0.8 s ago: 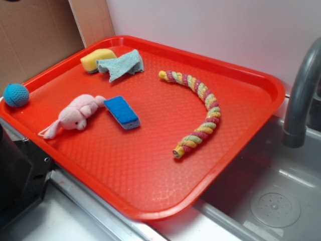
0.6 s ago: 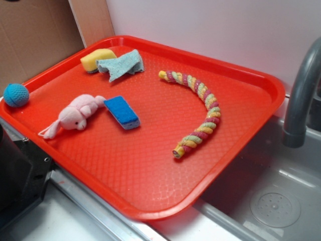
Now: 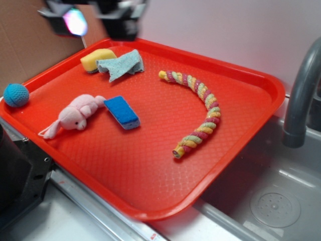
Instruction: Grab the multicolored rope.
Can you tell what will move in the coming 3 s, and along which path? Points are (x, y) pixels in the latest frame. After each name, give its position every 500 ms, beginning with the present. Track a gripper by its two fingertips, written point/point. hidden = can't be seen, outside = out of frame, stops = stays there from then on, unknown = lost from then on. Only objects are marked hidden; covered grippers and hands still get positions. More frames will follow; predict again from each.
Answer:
multicolored twisted rope: (209, 106) (209, 106) (209, 106) (209, 106) (204, 109) (179, 128) (152, 146)
robot's right gripper: (88, 38)/(130, 39) (116, 45)/(159, 39) (162, 66)/(206, 60) (189, 98)/(232, 94) (188, 127)/(230, 125) (176, 147)/(201, 148) (153, 159)/(171, 163)

